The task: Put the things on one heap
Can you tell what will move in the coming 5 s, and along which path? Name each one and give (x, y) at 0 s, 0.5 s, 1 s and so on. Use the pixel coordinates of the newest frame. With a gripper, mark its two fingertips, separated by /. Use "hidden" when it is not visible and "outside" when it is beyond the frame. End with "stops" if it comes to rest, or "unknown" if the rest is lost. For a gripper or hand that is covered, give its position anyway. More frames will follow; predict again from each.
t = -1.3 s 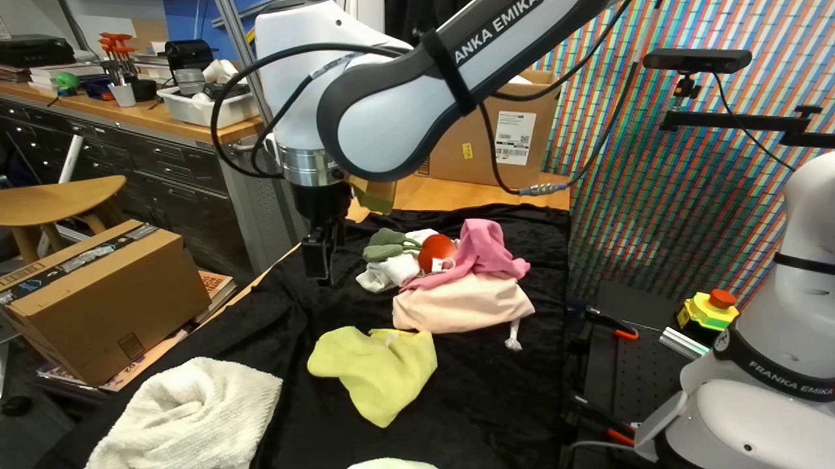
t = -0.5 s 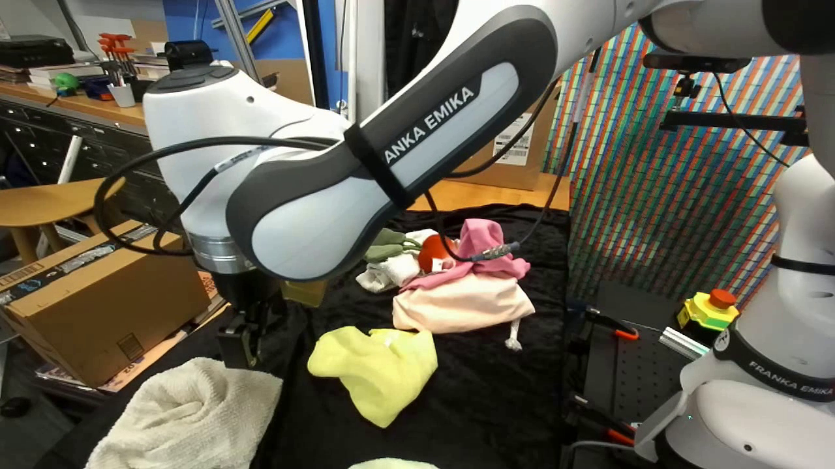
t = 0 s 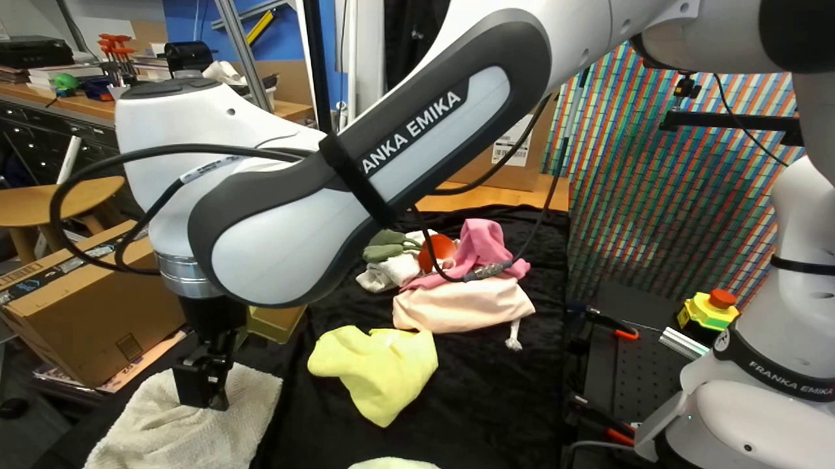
white knitted towel: (188, 425) (188, 425) (188, 425) (188, 425) (188, 425) (187, 426) (185, 428) (180, 427) (181, 394) (187, 334) (193, 274)
gripper: (258, 344)/(222, 401) (241, 363)/(195, 422) (237, 384)/(193, 448) (227, 392)/(184, 457) (230, 398)/(190, 463) (235, 402)/(199, 463) (227, 418)/(213, 443) (220, 422)/(216, 430) (196, 399)/(191, 406) (169, 324)/(163, 330) (205, 222)/(200, 226)

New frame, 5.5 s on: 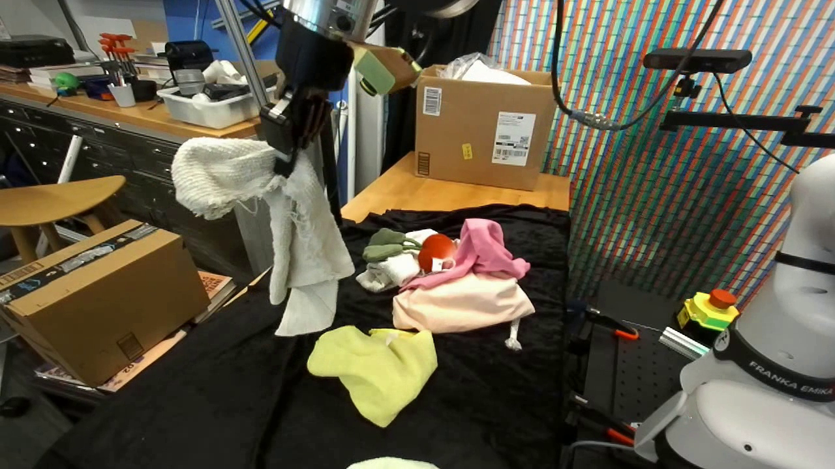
white knitted towel: (278, 223) (342, 191) (380, 208) (390, 224) (400, 240) (408, 249) stops
gripper: (287, 170)/(283, 173) (350, 139)/(347, 141) (398, 154)/(395, 156) (440, 209)/(438, 212) (450, 234)/(449, 238) (445, 219)/(441, 236) (440, 198)/(434, 226) (432, 218)/(432, 251) (427, 272)/(432, 316) (436, 339)/(444, 396) (443, 390)/(448, 457)

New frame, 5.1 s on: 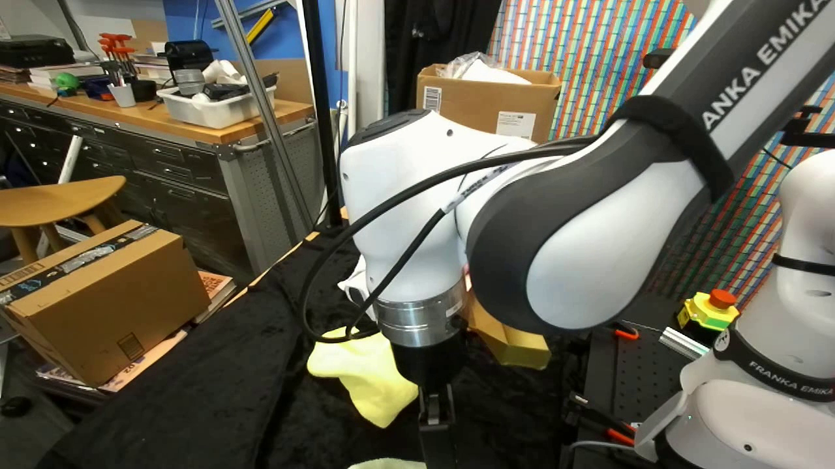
pale green cloth: (393, 466) hidden hidden hidden hidden hidden hidden (423, 436) (406, 372) (391, 293) (391, 270)
gripper: (442, 395)/(447, 463) (437, 440)/outside outside outside outside outside outside outside (404, 355)/(403, 363) (386, 276)/(385, 282) (394, 257)/(393, 262)

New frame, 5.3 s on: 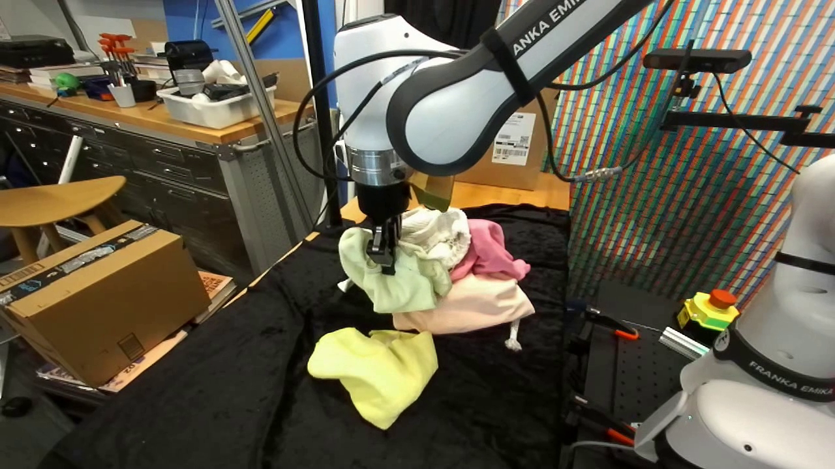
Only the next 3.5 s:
pale green cloth: (394, 272) (393, 286) stops
gripper: (391, 266)/(389, 271) (390, 284)/(386, 293) (402, 272)/(391, 299) (419, 237)/(408, 270) (452, 201)/(448, 230) (512, 172)/(513, 193) (546, 170)/(553, 188) (538, 172)/(548, 194)

